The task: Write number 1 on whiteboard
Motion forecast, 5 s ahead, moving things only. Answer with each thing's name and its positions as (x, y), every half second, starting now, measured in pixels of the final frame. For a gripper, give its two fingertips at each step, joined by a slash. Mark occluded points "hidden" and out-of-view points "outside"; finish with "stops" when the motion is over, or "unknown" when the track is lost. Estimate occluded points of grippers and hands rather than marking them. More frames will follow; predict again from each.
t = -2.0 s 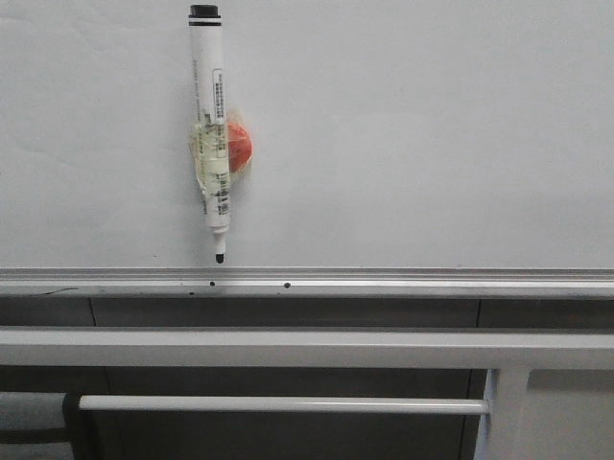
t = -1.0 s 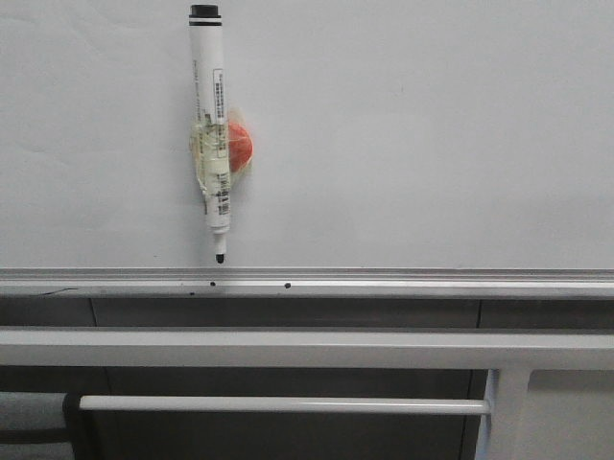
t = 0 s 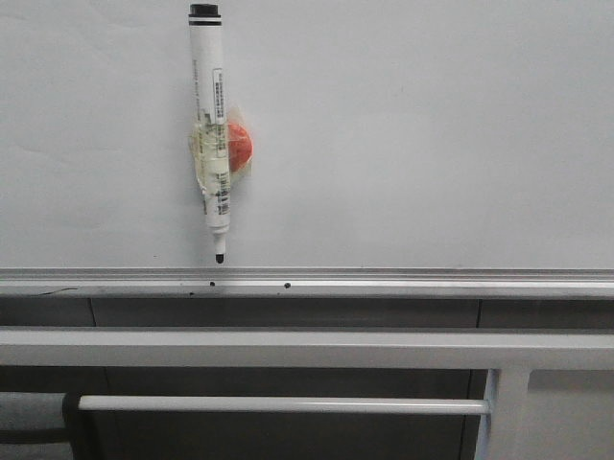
white marker with taped red magnet: (215, 133) (215, 133) (215, 133) (215, 133) (215, 133) (215, 133) (213, 133) (207, 131) (263, 152) (396, 206) (469, 236)
robot's left gripper: outside outside outside outside (66, 197)/(105, 196) (179, 286)/(218, 290) (197, 230)/(237, 227) (212, 200)/(248, 195) (284, 201)/(298, 203) (388, 310)/(402, 324) (404, 305)/(415, 325)

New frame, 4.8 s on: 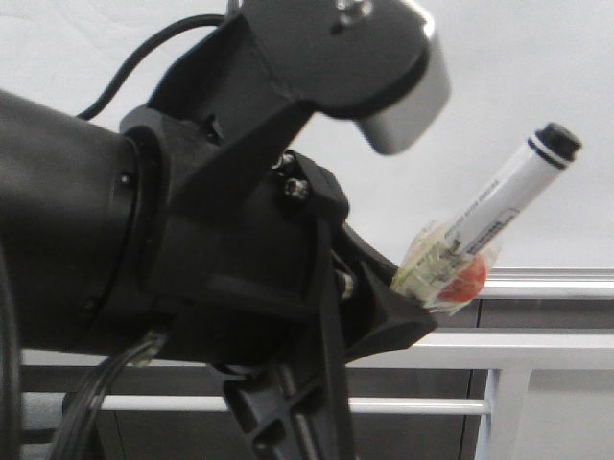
white marker with taped red magnet: (466, 239) (473, 232) (480, 228) (496, 207) (539, 119) (580, 150) (598, 110) (601, 59) (601, 39) (600, 22) (600, 5)
robot's left gripper: (405, 304)/(416, 322) (424, 278)/(434, 297) (428, 273)/(439, 292) (420, 249)/(451, 306) (285, 211)/(327, 277) (117, 85)/(129, 91) (95, 69)/(95, 69) (85, 77)/(85, 77) (80, 81)/(80, 81) stops
robot's right gripper: outside (569, 149)/(598, 100) (536, 129)/(555, 104) (553, 121)/(561, 110) outside outside stops

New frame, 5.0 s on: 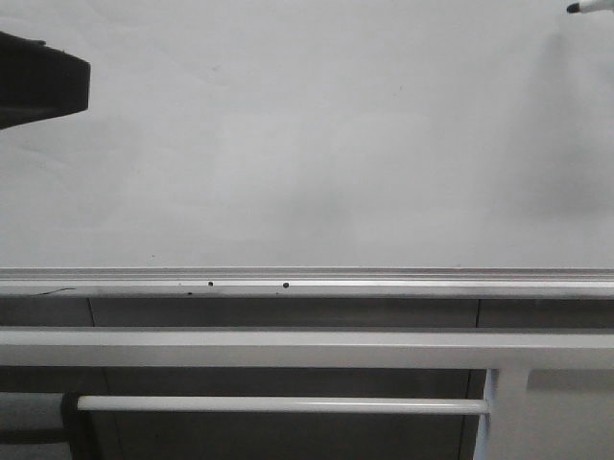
white marker with taped red magnet: (600, 5) (604, 112) (601, 161) (594, 275) (515, 220) (418, 131) (350, 113) (329, 101) (275, 86) (210, 70) (193, 83)
robot's left gripper: (80, 82)/(80, 82) (80, 82)/(80, 82) (82, 85)/(82, 85) (151, 113)/(174, 140) (197, 168)/(234, 257) (251, 137)/(294, 222) (258, 116)/(306, 196) (276, 146)/(289, 168) (241, 152)/(253, 165) (211, 140)/(227, 143) (130, 153)/(146, 152)
robot's right gripper: outside outside outside outside (612, 81)/outside outside outside outside outside outside outside

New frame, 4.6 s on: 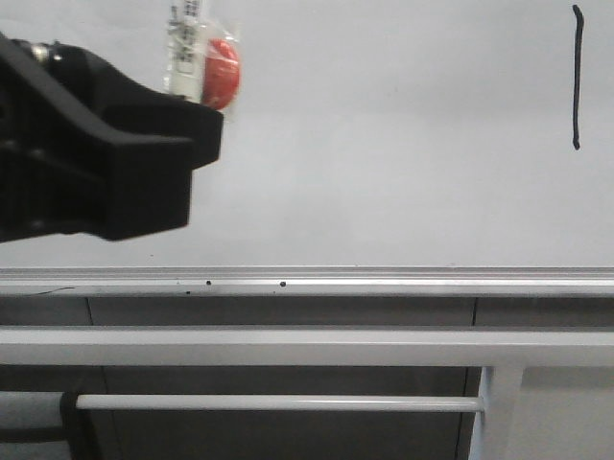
white marker with taped red magnet: (197, 67) (192, 87) (188, 106) (183, 126) (186, 120) (190, 114) (193, 109) (197, 106) (210, 114) (216, 119) (216, 119)
robot's left gripper: (185, 131)/(201, 132) (140, 173)/(157, 173) (204, 243)/(220, 242) (195, 192)/(210, 191) (216, 165)/(231, 164) (204, 170)/(218, 169) (206, 175)/(220, 173) (217, 170)/(245, 166) (210, 169)/(260, 163) (203, 176)/(254, 170) (167, 244)/(212, 242)

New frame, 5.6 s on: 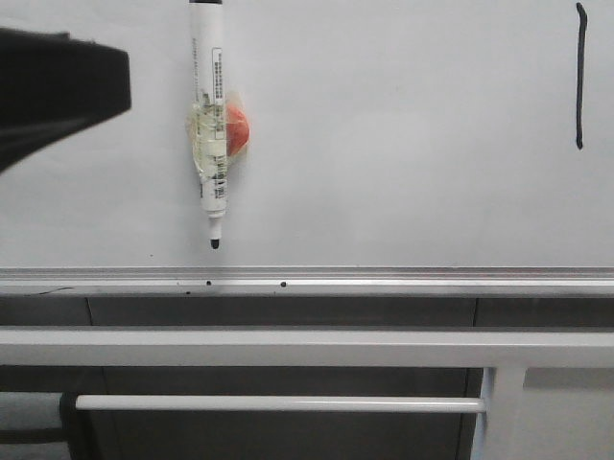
robot's left gripper: (106, 66)/(106, 66) outside outside stops

